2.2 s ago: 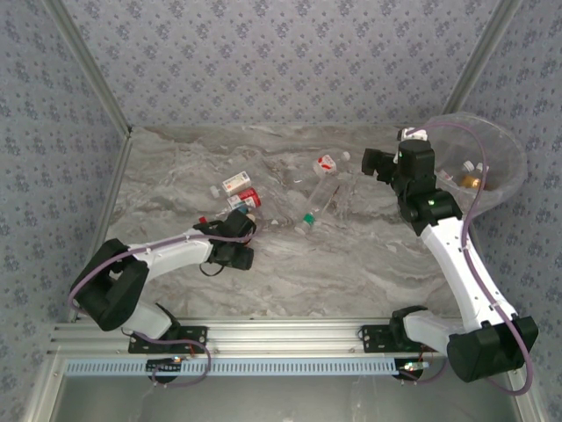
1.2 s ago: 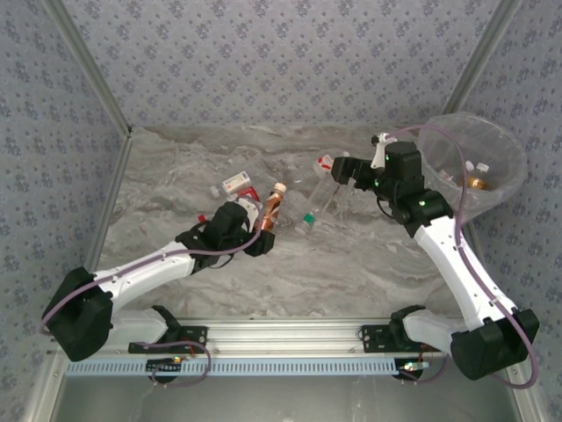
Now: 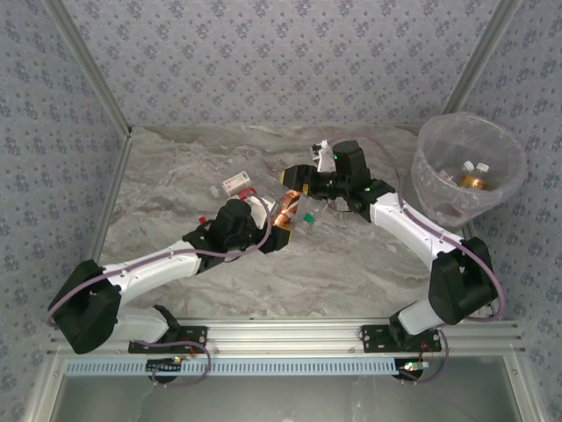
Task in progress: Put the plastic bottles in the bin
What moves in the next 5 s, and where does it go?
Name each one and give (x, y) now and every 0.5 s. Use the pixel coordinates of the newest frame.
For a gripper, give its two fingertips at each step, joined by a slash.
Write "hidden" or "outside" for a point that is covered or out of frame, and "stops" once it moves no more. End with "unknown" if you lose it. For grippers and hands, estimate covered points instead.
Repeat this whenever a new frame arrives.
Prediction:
brown coffee bottle: (287, 207) (287, 207) (291, 207) (304, 204) (320, 195) (348, 172) (393, 149) (440, 138) (455, 143) (449, 158) (443, 173)
robot's left gripper: (277, 224)/(290, 232) (278, 223)/(291, 230) (276, 219)/(297, 231) (266, 211)/(291, 224) (225, 201)/(257, 206) (199, 202)/(232, 201) (188, 208)/(220, 203) (186, 211)/(217, 204) (186, 215)/(216, 207) (182, 217)/(212, 208) (174, 223)/(204, 211)
robot's right gripper: (281, 178)/(293, 184) (286, 179)/(292, 182) (289, 181)/(296, 184) (303, 180)/(311, 182) (321, 166)/(330, 167) (353, 141)/(362, 143) (415, 114)/(426, 119) (463, 108)/(475, 113) (485, 111)/(497, 117) (471, 120)/(491, 131) (465, 120)/(497, 139)

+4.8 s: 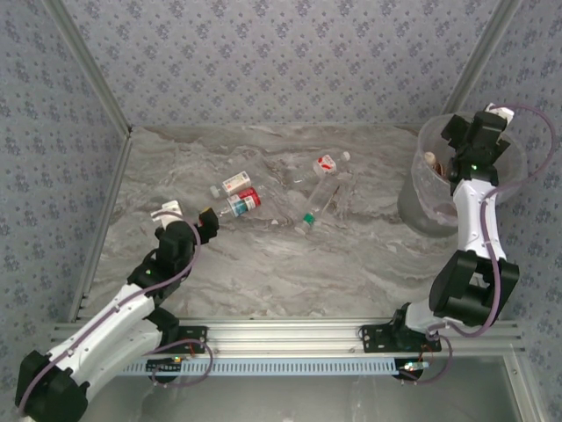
red-capped water bottle with red label: (239, 205) (239, 205) (239, 205) (239, 205) (240, 204) (243, 203) (246, 201) (251, 200) (257, 199) (262, 198) (266, 186)
robot's left gripper: (176, 221)/(206, 210) (179, 220)/(208, 208) (183, 218)/(211, 206) (189, 213)/(214, 202) (195, 213)/(217, 200) (210, 221)/(230, 210) (209, 228)/(234, 222) (232, 230)/(255, 232) (242, 233)/(254, 236) (245, 234)/(253, 236) (248, 224)/(256, 227)
robot's right gripper: (461, 122)/(492, 140) (455, 124)/(488, 143) (432, 136)/(459, 156) (425, 130)/(453, 149) (376, 139)/(407, 146) (330, 158)/(361, 150) (324, 158)/(354, 149) (325, 161)/(355, 152) (327, 160)/(359, 151) (330, 161)/(362, 154) (334, 162)/(364, 169)

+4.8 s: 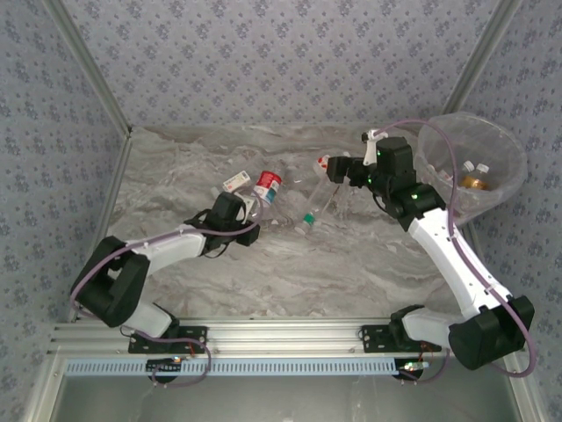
red-capped water bottle with red label: (265, 192) (267, 178) (275, 178) (284, 178) (293, 182) (294, 181) (296, 181) (315, 175) (346, 167) (377, 158) (428, 154)
robot's left gripper: (248, 227)/(256, 230) (254, 219)/(262, 221) (266, 218)/(273, 220) (274, 218)/(280, 221) (281, 220)/(287, 223) (281, 220)/(287, 223) (279, 218)/(292, 226) (266, 204)/(287, 217) (233, 197)/(261, 202) (220, 201)/(250, 201) (220, 203)/(249, 202)
robot's right gripper: (333, 162)/(365, 162) (327, 165)/(352, 178) (306, 162)/(324, 178) (289, 162)/(307, 178) (282, 159)/(297, 171) (284, 163)/(294, 170) (285, 164)/(295, 169) (296, 165)/(307, 168) (321, 158)/(334, 160) (369, 137)/(384, 139) (434, 113)/(453, 117)

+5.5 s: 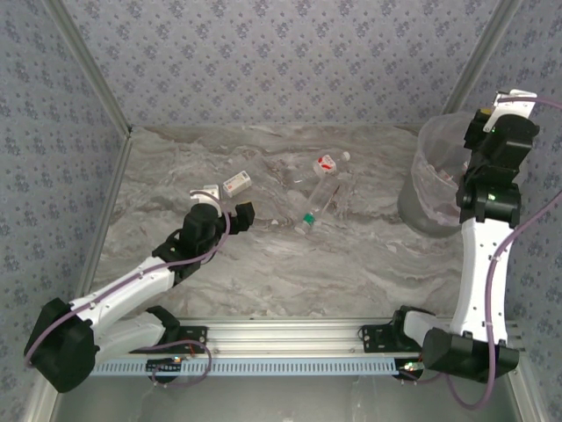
red-capped water bottle with red label: (479, 149) hidden hidden hidden (474, 186) stops
robot's left gripper: (218, 205)/(247, 203) (216, 207)/(245, 204) (214, 208)/(243, 204) (213, 212)/(242, 207) (210, 215)/(238, 208) (210, 214)/(238, 206) (207, 215)/(234, 208) (201, 216)/(229, 208) stops
robot's right gripper: (491, 113)/(513, 118) (494, 139)/(514, 144) (471, 150)/(509, 163) (455, 137)/(493, 153) (401, 126)/(436, 138) (351, 138)/(383, 149) (318, 172)/(345, 185) (311, 188)/(337, 199) (318, 193)/(341, 200) stops

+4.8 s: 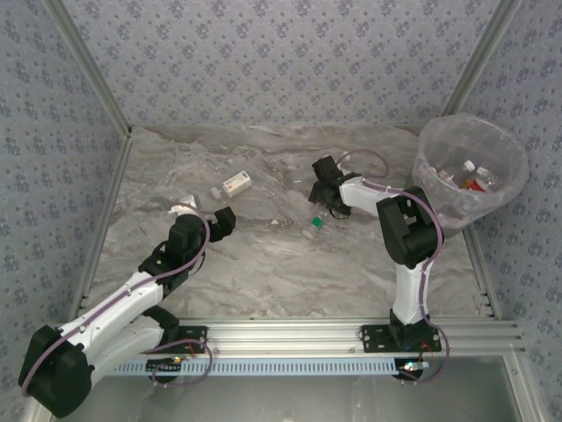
clear bottle with green neck band: (325, 206) (330, 201) (335, 197) (340, 193) (347, 183) (362, 168) (405, 149) (462, 131) (459, 149) (456, 167) hidden
robot's left gripper: (199, 218)/(226, 209) (198, 218)/(226, 209) (202, 220)/(229, 211) (214, 216)/(241, 210) (231, 209)/(257, 207) (241, 206)/(267, 207) (242, 206)/(267, 208) (240, 205)/(266, 207) (237, 204)/(264, 206) stops
robot's right gripper: (319, 197)/(341, 205) (324, 197)/(340, 202) (328, 189)/(344, 195) (335, 178)/(351, 183) (340, 167)/(358, 172) (352, 156)/(370, 159) (407, 114)/(426, 121) (465, 107)/(484, 119) (483, 112)/(501, 125) (466, 128)/(494, 144) (464, 123)/(498, 143)

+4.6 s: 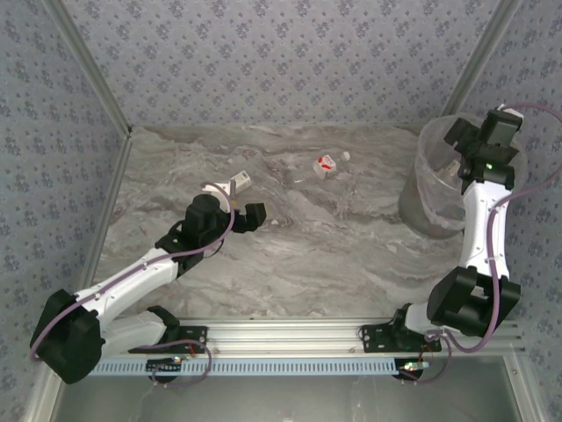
small clear bottle with white label: (237, 183) (237, 183) (237, 183) (237, 183) (237, 183) (241, 180) (247, 179) (264, 186) (280, 193) (292, 198) (294, 197)
robot's left gripper: (235, 204)/(262, 205) (232, 205)/(259, 205) (217, 202)/(246, 200) (207, 189)/(236, 188) (208, 177)/(234, 183) (217, 180)/(236, 191) (225, 180)/(240, 189) (226, 192)/(242, 201) (255, 204)/(272, 213) (271, 202)/(289, 212) (275, 203)/(292, 212)
robot's right gripper: (463, 129)/(496, 149) (457, 122)/(492, 141) (413, 118)/(449, 130) (374, 139)/(407, 145) (361, 151)/(392, 155) (365, 153)/(398, 157) (365, 158)/(397, 163) (352, 162)/(382, 170) (315, 170)/(338, 181) (300, 170)/(319, 180) (300, 170)/(311, 176)

